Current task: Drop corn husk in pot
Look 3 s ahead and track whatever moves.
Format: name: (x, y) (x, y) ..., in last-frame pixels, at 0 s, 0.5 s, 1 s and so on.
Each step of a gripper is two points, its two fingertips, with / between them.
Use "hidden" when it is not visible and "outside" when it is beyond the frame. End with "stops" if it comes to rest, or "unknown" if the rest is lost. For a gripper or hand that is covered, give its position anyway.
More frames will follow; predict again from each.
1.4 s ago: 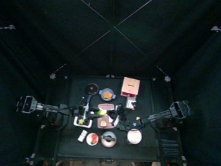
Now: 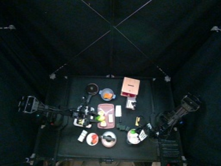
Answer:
toy corn cob with husk: (100, 118) (100, 118) (100, 118) (100, 120) (101, 122) stops
left gripper: (99, 115)/(98, 122) (99, 115)/(99, 122) (99, 116)/(99, 122) (99, 117)/(99, 123) (100, 118)/(99, 125) stops
right gripper: (134, 132)/(135, 130) (130, 131)/(133, 126) (124, 129)/(129, 122) (112, 128)/(116, 119) (103, 128)/(106, 119) (102, 127)/(104, 119) (102, 127)/(104, 120)

